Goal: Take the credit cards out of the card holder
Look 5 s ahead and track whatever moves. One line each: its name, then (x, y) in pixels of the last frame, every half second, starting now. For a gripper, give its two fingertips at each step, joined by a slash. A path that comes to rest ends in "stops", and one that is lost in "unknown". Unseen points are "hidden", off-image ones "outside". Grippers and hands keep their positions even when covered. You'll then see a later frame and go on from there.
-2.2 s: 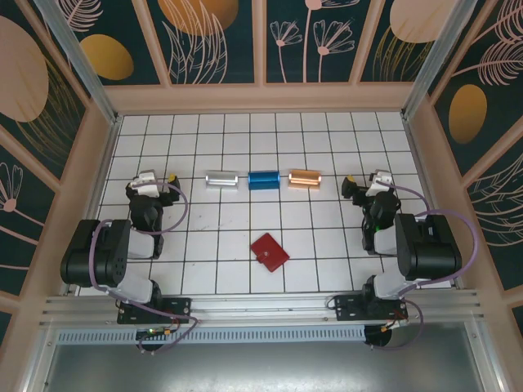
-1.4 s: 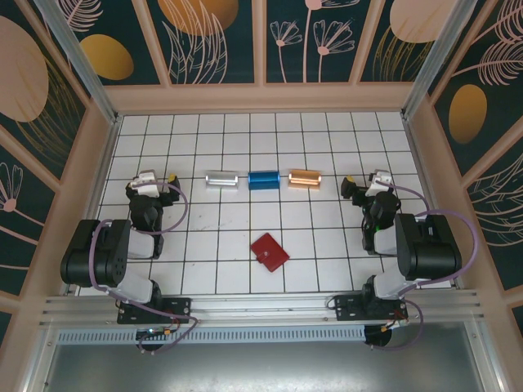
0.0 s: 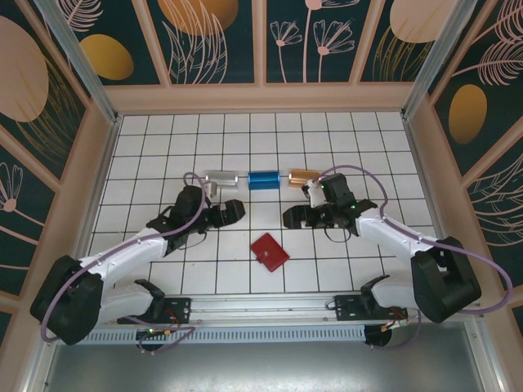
red card holder: (270, 252) (270, 252) (270, 252) (268, 253) (269, 249) (270, 234) (282, 195) (292, 197) (288, 196) (284, 194) (280, 191)
robot's left gripper: (223, 216)/(244, 209) (247, 247)/(264, 237) (255, 254)/(270, 245) (258, 249)/(268, 243) (260, 240)/(267, 236) (255, 205)/(266, 203) (254, 182)/(263, 199) (275, 190)/(276, 206) (273, 187)/(276, 212) (270, 185)/(270, 209) (256, 168)/(260, 194)
robot's right gripper: (283, 221)/(300, 217) (273, 246)/(288, 243) (271, 249)/(283, 247) (269, 252)/(276, 252) (266, 250)/(270, 249) (269, 233)/(271, 231) (280, 199)/(281, 195) (286, 203)/(286, 197) (284, 202)/(285, 197) (281, 200)/(282, 194) (278, 197)/(278, 191)

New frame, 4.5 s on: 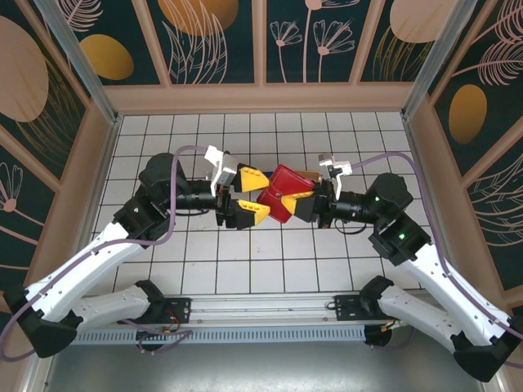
red card holder: (284, 194) (280, 191) (276, 187) (273, 187) (272, 184) (271, 178) (273, 169) (274, 171) stops
robot's left gripper: (270, 185)/(270, 209) (256, 168)/(260, 194) (265, 190)/(262, 206) (263, 196)/(262, 200) (261, 193)/(260, 197) (263, 183)/(260, 198) (244, 153)/(254, 165) (257, 160)/(265, 169) (261, 164)/(271, 175) (264, 167)/(266, 169) (258, 162)/(266, 170)
robot's right gripper: (281, 200)/(282, 194) (278, 197)/(278, 191) (272, 191)/(272, 185) (280, 196)/(278, 175) (284, 192)/(281, 176) (275, 181)/(275, 180) (279, 166)/(280, 165) (275, 168)/(276, 167) stops

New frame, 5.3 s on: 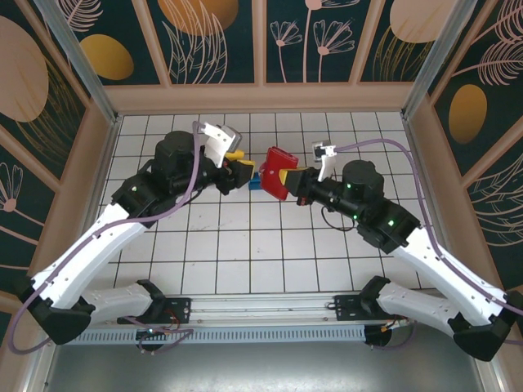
red card holder: (279, 173) (281, 175) (279, 178) (285, 196) (286, 221) (281, 230) (281, 234) (281, 236) (279, 234) (278, 234) (276, 226)
robot's left gripper: (243, 154)/(254, 163) (248, 154)/(263, 175) (263, 164)/(271, 179) (259, 172)/(262, 182) (268, 190)/(266, 207) (268, 206)/(260, 226) (267, 212)/(258, 230) (267, 212)/(257, 231) (268, 213)/(259, 229) (268, 212)/(261, 226) (268, 212)/(262, 224)
robot's right gripper: (281, 171)/(283, 170) (284, 174)/(285, 173) (282, 178)/(283, 177) (290, 197)/(290, 195) (290, 224)/(290, 221) (285, 234)/(285, 231) (287, 234)/(287, 232) (287, 236)/(286, 234) (286, 236)/(285, 234) (284, 242)/(284, 240) (279, 229)/(278, 227)

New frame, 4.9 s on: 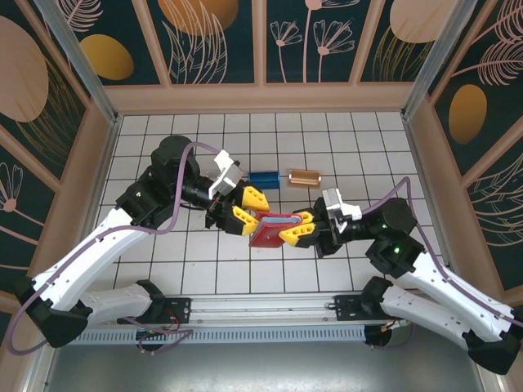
red card holder: (275, 229) (279, 214) (283, 199) (285, 191) (284, 195) (287, 197) (288, 198) (286, 198) (287, 195) (289, 196) (285, 200)
robot's left gripper: (269, 211)/(261, 225) (267, 214)/(267, 216) (266, 181)/(267, 183) (262, 183)/(263, 184) (259, 188)/(260, 189) (260, 186)/(260, 188) (259, 187)/(259, 189) (257, 189)/(257, 190) (260, 190)/(260, 192) (260, 196)/(260, 197) (260, 195)/(260, 197)
robot's right gripper: (280, 230)/(280, 228) (279, 225)/(278, 217) (293, 211)/(303, 188) (296, 205)/(309, 186) (295, 209)/(305, 194) (301, 218)/(304, 208) (301, 220)/(303, 213) (303, 220)/(305, 214) (302, 210)/(303, 210) (306, 202)/(308, 198) (306, 203)/(306, 203)

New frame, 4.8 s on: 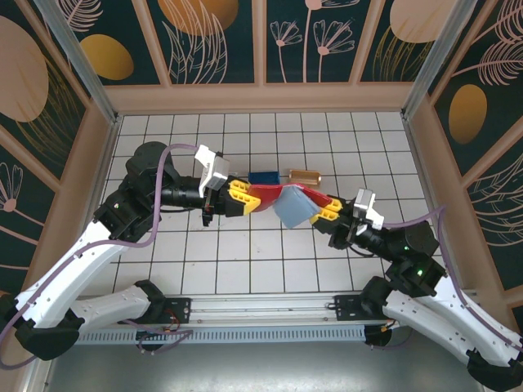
red card holder: (290, 202) (277, 199) (270, 196) (272, 193) (273, 191) (274, 186) (275, 179) (278, 179) (282, 188) (282, 197) (280, 200)
robot's left gripper: (260, 198)/(259, 200) (253, 165)/(262, 190) (242, 157)/(261, 179) (239, 158)/(260, 178) (258, 174)/(261, 193) (258, 187)/(258, 191) (258, 177)/(260, 179) (264, 181)/(265, 183) (267, 196)/(267, 199) (265, 203)/(265, 206) (261, 201)/(261, 205)
robot's right gripper: (307, 204)/(308, 201) (298, 197)/(299, 196) (291, 193)/(291, 193) (291, 190)/(291, 190) (297, 193)/(297, 193) (297, 195)/(297, 195) (314, 176)/(329, 163) (289, 180)/(295, 170) (282, 204)/(285, 190) (286, 221)/(287, 208) (278, 231)/(278, 217)

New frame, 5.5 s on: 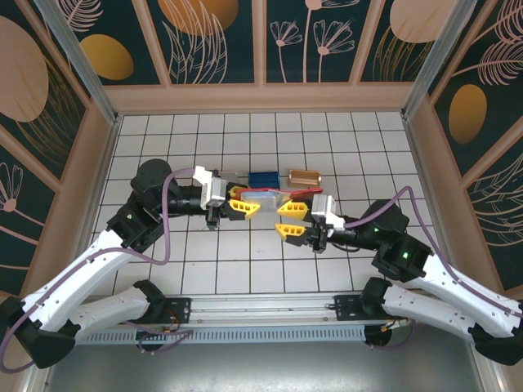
red card holder: (279, 200) (278, 196) (279, 196) (279, 199) (279, 201) (279, 202) (279, 204) (279, 205) (278, 210) stops
robot's left gripper: (260, 201)/(260, 205) (260, 199)/(260, 203) (262, 196)/(262, 200) (263, 205)/(263, 208) (263, 205)/(263, 208) (263, 205)/(263, 209) (263, 209)/(263, 212) (263, 211)/(263, 214) (264, 212)/(264, 215) (266, 213)/(266, 217) (265, 206)/(264, 217)
robot's right gripper: (274, 224)/(277, 210) (277, 215)/(282, 201) (275, 216)/(279, 203) (275, 217)/(280, 204) (274, 217)/(279, 205) (273, 218)/(276, 208) (269, 222)/(271, 213) (270, 218)/(270, 217) (274, 220)/(274, 220) (278, 222)/(278, 221) (282, 222)/(282, 222)

